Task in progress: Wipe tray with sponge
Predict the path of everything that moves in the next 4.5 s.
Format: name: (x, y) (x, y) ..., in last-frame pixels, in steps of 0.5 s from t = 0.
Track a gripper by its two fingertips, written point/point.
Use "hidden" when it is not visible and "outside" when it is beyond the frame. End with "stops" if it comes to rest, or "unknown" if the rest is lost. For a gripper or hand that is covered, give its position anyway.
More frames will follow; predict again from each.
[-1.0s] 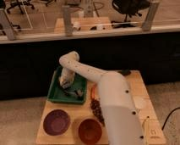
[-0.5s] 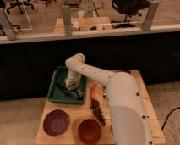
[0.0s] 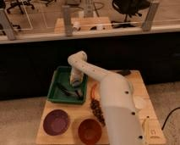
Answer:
blue sponge: (76, 84) (72, 81) (68, 83) (72, 83) (75, 83) (70, 81) (71, 84) (75, 84) (75, 81) (69, 83)
robot's right gripper: (76, 84)/(75, 84) (72, 81)/(71, 81) (68, 83)/(67, 83) (75, 86)/(74, 86) (76, 83)/(75, 83) (71, 80)/(70, 81) (71, 84)/(70, 84) (76, 84)/(75, 85) (76, 81)/(75, 81) (70, 83)/(69, 83)

